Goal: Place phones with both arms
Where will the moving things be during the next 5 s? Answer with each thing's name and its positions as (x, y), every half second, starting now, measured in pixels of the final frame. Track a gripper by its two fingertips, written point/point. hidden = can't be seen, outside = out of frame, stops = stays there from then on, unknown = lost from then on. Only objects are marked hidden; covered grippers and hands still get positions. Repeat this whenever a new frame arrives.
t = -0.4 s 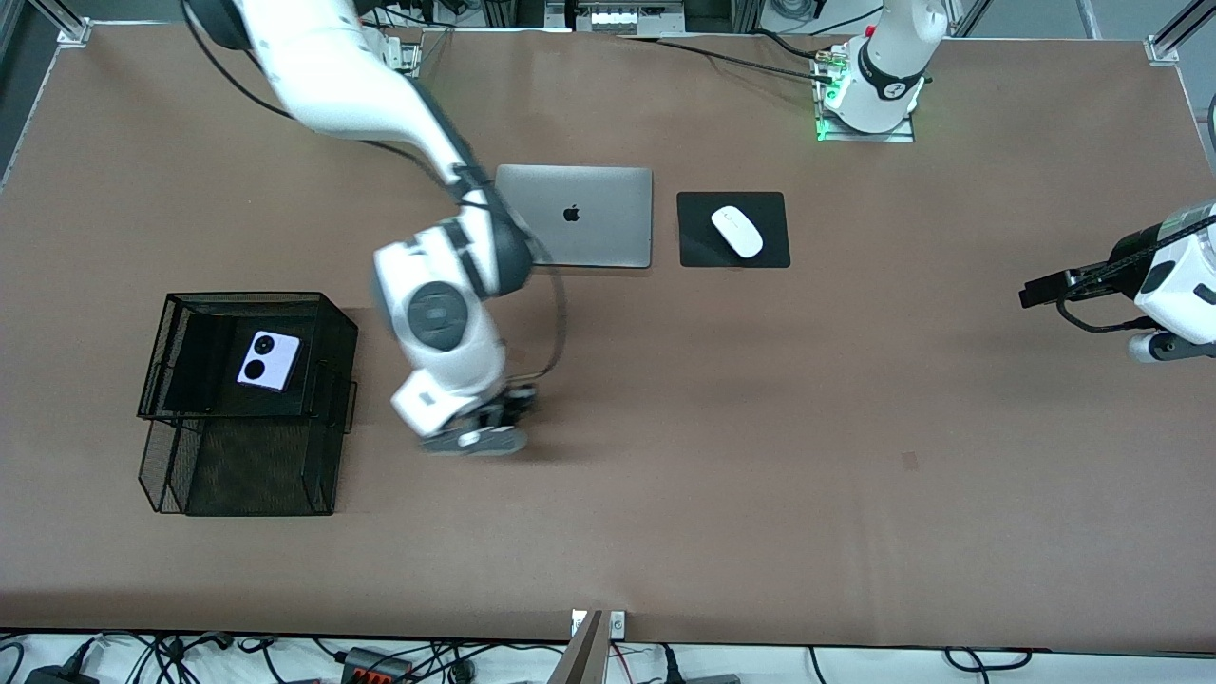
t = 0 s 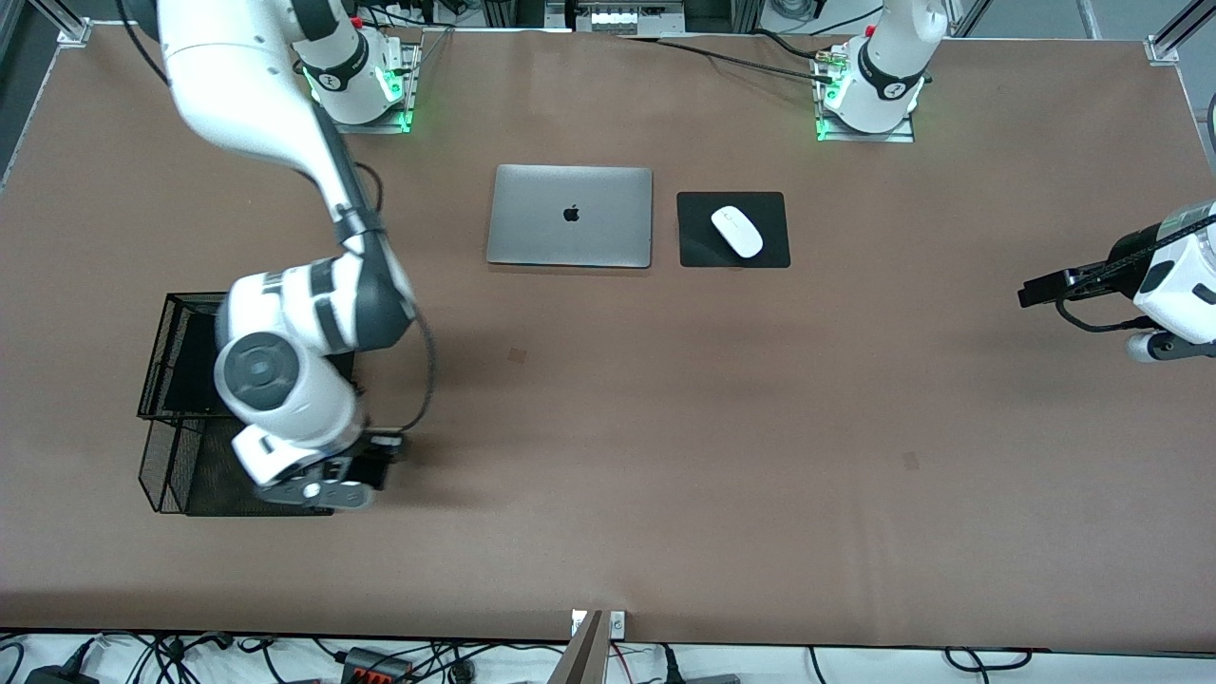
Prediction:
black phone: (376, 458) (328, 466) (280, 474) (232, 483) (238, 477) (244, 470) stops
robot's left gripper: (1021, 299)/(1089, 290) (1020, 299)/(1087, 289) (1019, 298)/(1087, 288) (1020, 299)/(1086, 288) (1028, 300)/(1096, 286) (1025, 300)/(1093, 286) (1021, 297)/(1090, 289) (1013, 292)/(1083, 289) (1011, 290)/(1082, 291) (989, 288)/(1058, 292) (989, 287)/(1058, 294)
robot's right gripper: (338, 451)/(389, 457) (247, 463)/(297, 470) (204, 463)/(252, 470) (213, 465)/(259, 471) (222, 460)/(272, 466) (193, 461)/(252, 467) (150, 428)/(215, 434) (106, 356)/(177, 361) (98, 333)/(167, 340) (73, 311)/(143, 318) (103, 275)/(170, 281)

